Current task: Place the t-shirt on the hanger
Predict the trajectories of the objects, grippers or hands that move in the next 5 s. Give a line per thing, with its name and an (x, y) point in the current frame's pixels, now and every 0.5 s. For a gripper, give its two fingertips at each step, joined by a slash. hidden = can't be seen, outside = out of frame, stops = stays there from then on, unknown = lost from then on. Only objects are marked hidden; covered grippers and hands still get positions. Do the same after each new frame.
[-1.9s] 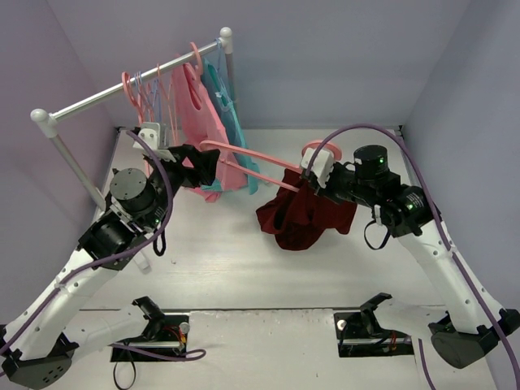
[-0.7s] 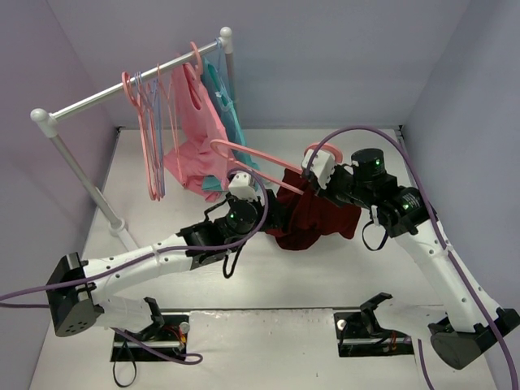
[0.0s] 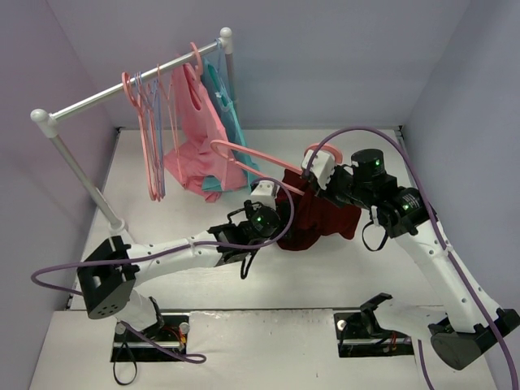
dark red t-shirt: (310, 212) (308, 212) (284, 201) (273, 193) (269, 189) (267, 191) (262, 193) (269, 204) (274, 215) (277, 218) (278, 219)
pink plastic hanger: (302, 177) (305, 175) (300, 174) (290, 173) (282, 171) (279, 178) (280, 179) (283, 187) (286, 193) stops
robot's left gripper: (271, 219)/(289, 220) (254, 203)/(254, 203) (220, 147)/(220, 147) (209, 129)/(209, 129) (208, 120)/(208, 120) (218, 131)/(218, 131) (222, 109)/(222, 109) (253, 168)/(253, 168) (232, 156)/(247, 169) (229, 171)/(237, 193) (239, 180)/(243, 200)
robot's right gripper: (317, 185)/(318, 183) (319, 184)/(320, 182) (320, 185)/(321, 183) (314, 189)/(315, 187) (309, 189)/(310, 188) (301, 190)/(302, 188) (296, 171)/(296, 169) (298, 192)/(299, 191) (302, 200)/(302, 198) stops

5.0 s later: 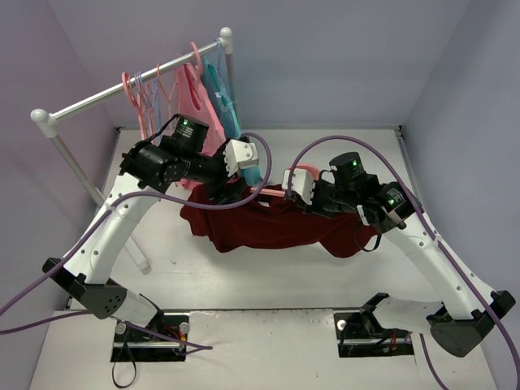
dark red t-shirt: (278, 219) (277, 220) (275, 223) (270, 217) (270, 208) (268, 170) (276, 133) (245, 204) (204, 246) (193, 242) (195, 217)
pink plastic hanger: (288, 196) (288, 197) (291, 199) (292, 188) (288, 174) (280, 131) (263, 89) (234, 159) (186, 196) (170, 187) (162, 153)
robot's left gripper: (239, 180)/(243, 200) (251, 202)/(251, 202) (248, 202)/(248, 202) (248, 192)/(248, 193) (247, 193)/(247, 194) (239, 169)/(239, 170) (209, 118)/(210, 120) (211, 178)/(212, 179) (155, 231)/(156, 232) (141, 227)/(142, 227) (161, 180)/(162, 180)
robot's right gripper: (302, 202)/(303, 201) (302, 203)/(302, 201) (305, 211)/(310, 192) (308, 211)/(315, 187) (313, 205)/(323, 180) (345, 158)/(370, 129) (363, 103)/(404, 73) (352, 122)/(390, 95) (340, 134)/(373, 109) (329, 137)/(361, 112) (327, 147)/(357, 123)

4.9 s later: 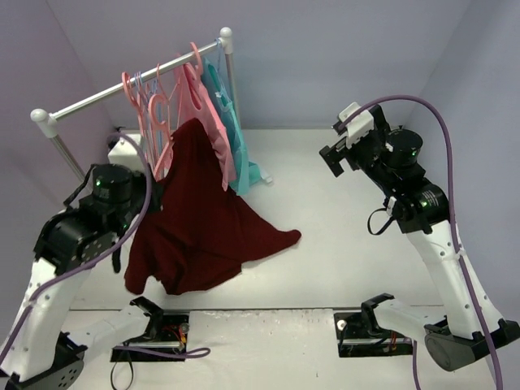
dark red t-shirt: (197, 221) (188, 191) (182, 187) (197, 173) (196, 167) (195, 175) (195, 176) (196, 174) stops
pink plastic hanger: (165, 157) (146, 128) (137, 119) (164, 94) (171, 88) (157, 106) (157, 110) (162, 107) stops
robot's left gripper: (159, 186)/(160, 186) (150, 160)/(151, 160) (142, 154)/(143, 153) (172, 128)/(173, 128) (171, 119)/(172, 119) (163, 141)/(164, 141) (166, 145)/(167, 145) (169, 147)/(189, 143) (132, 129)/(163, 129) (69, 199)/(106, 198) (57, 227)/(93, 221)
robot's right gripper: (326, 146)/(356, 122) (329, 152)/(359, 129) (324, 154)/(352, 131) (323, 158)/(352, 134) (320, 175)/(348, 151) (319, 187)/(346, 162) (316, 190)/(343, 165) (317, 188)/(343, 164) (341, 153)/(378, 139) (385, 158)/(425, 164) (407, 178)/(445, 193)

